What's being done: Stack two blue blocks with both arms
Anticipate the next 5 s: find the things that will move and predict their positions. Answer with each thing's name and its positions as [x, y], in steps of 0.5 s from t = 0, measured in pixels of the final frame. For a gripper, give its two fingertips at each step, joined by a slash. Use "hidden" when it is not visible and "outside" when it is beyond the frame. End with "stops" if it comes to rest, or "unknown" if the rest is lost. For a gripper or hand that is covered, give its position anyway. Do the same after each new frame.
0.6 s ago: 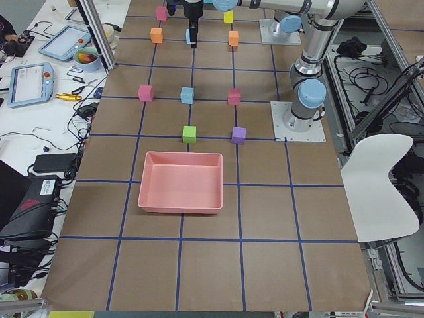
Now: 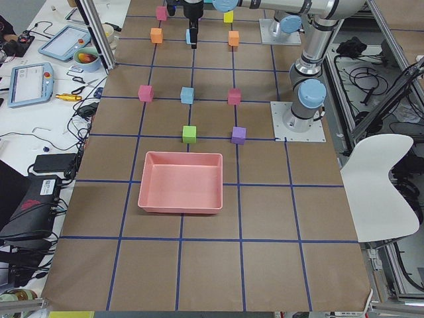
left gripper: [194, 49]/[194, 42] [195, 50]/[195, 43] [195, 50]/[195, 44] [195, 52]/[195, 45] [193, 58]/[193, 51] [190, 72]/[190, 64] [187, 91]/[187, 83] [187, 98]/[187, 90] [186, 97]/[186, 89] [184, 94]/[185, 87] [183, 92]/[183, 85]
right gripper: outside outside outside outside outside outside [189, 32]/[189, 26] [194, 38]/[194, 32] [196, 44]/[196, 39] [197, 51]/[197, 45] [199, 57]/[199, 51]

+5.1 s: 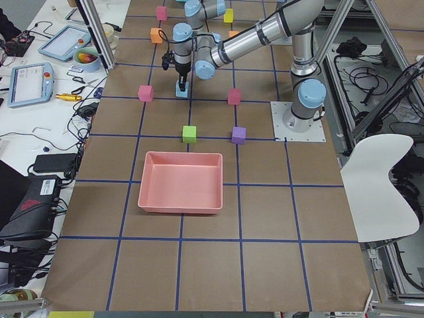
light blue block: [182, 89] [183, 84] [185, 80] [190, 71] [198, 59] [202, 54] stops
left gripper: [182, 91]/[183, 85] [184, 86]/[184, 80] [185, 82]/[186, 76] [191, 73]/[191, 68] [200, 61]/[200, 56] [204, 56]/[204, 51] [202, 56]/[202, 51] [196, 55]/[197, 49] [190, 54]/[191, 47] [189, 53]/[189, 46] [193, 52]/[194, 45]
right gripper: [199, 58]/[199, 53] [197, 51]/[197, 46] [195, 45]/[195, 39] [194, 39]/[194, 33] outside outside outside outside outside outside outside

